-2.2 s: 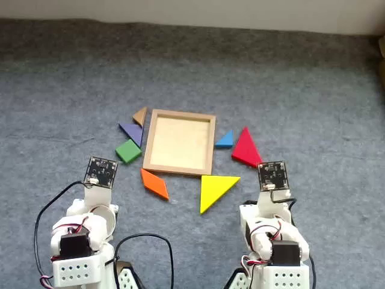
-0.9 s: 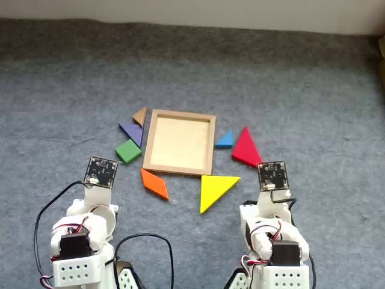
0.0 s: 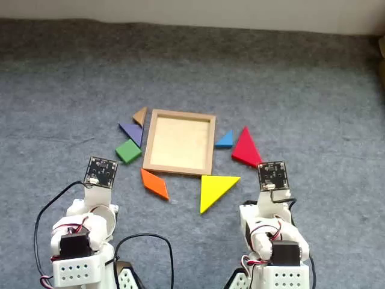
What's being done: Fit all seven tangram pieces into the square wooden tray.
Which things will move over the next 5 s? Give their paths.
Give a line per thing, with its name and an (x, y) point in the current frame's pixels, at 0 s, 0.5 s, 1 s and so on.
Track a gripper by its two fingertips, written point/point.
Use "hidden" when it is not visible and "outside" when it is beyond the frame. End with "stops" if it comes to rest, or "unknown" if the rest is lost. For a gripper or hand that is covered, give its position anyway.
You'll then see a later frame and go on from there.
right gripper: (253, 202)/(258, 201) (253, 204)/(258, 204) (268, 195)/(273, 195) (279, 184)/(283, 184) (265, 166)/(270, 166) (244, 153)/(251, 151) (238, 154)/(251, 149) (237, 154)/(258, 147) (238, 152)/(259, 146) (238, 148)/(259, 145) (238, 146)/(258, 145)

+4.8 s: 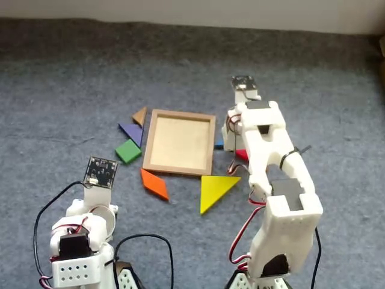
red large triangle: (250, 149) (250, 149) (251, 149) (249, 143) (238, 142) (220, 143) (205, 144) (203, 143) (201, 143) stops
right gripper: (238, 146)/(259, 144) (238, 148)/(258, 146) (240, 148)/(257, 146) (238, 142)/(256, 140) (227, 140)/(244, 139) (208, 139)/(226, 141) (193, 139)/(211, 143) (191, 138)/(209, 141) (189, 137)/(207, 140) (192, 139)/(210, 140) (199, 143)/(217, 142)

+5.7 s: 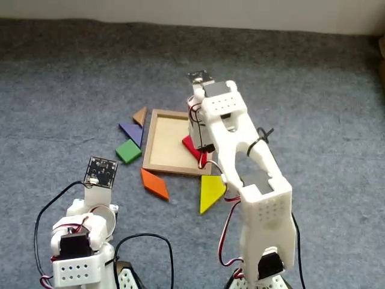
yellow large triangle: (215, 189) (215, 189) (215, 189) (215, 189) (215, 189) (214, 190) (211, 197) (208, 204) (208, 204) hidden hidden
right gripper: (208, 150)/(226, 144) (218, 162)/(236, 155) (229, 176)/(247, 167) (240, 190)/(259, 181) (241, 182)/(260, 172) (235, 167)/(253, 156) (227, 186)/(244, 173) (220, 204)/(235, 190) (210, 209)/(225, 194) (205, 211)/(219, 197) (202, 213)/(215, 199)

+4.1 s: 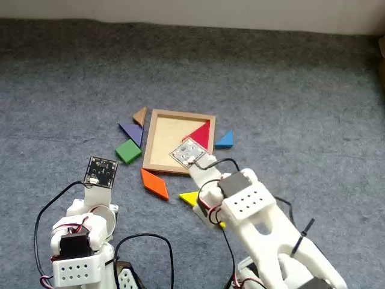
yellow large triangle: (208, 204) hidden hidden hidden hidden hidden hidden (212, 207) (212, 208) (213, 210) (214, 213)
right gripper: (208, 210)/(223, 195) (205, 212)/(218, 197) (201, 213)/(214, 199) (200, 212)/(214, 198) (200, 211)/(213, 197) (202, 211)/(215, 196) (204, 210)/(217, 195) (206, 209)/(219, 195) (207, 212)/(221, 198) (207, 213)/(221, 198) (206, 209)/(221, 195)

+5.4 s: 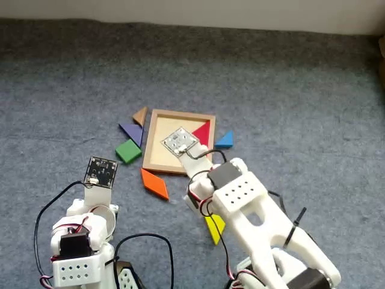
yellow large triangle: (215, 216) (215, 216) (215, 216) (215, 216) (215, 216) (214, 216) (211, 218) (213, 225) stops
right gripper: (206, 206)/(221, 192) (215, 210)/(233, 199) (212, 212)/(231, 203) (209, 215)/(227, 206) (205, 217)/(224, 208) (205, 218)/(223, 210) (206, 217)/(224, 209) (208, 219)/(226, 212) (205, 216)/(225, 217) stops

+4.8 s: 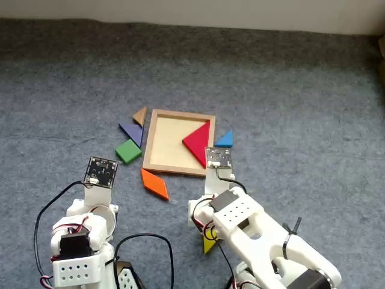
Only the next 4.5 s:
yellow large triangle: (213, 225) (214, 228) (215, 232) (212, 238) (209, 238) (206, 238) (206, 238) (206, 238) (202, 216) (198, 193)
right gripper: (203, 218)/(223, 219) (206, 220)/(225, 220) (209, 221)/(226, 221) (211, 223)/(227, 220) (202, 214)/(217, 208) (194, 204)/(208, 195) (207, 234)/(221, 225) (210, 253)/(221, 240) (203, 228)/(216, 218) (196, 203)/(210, 196)

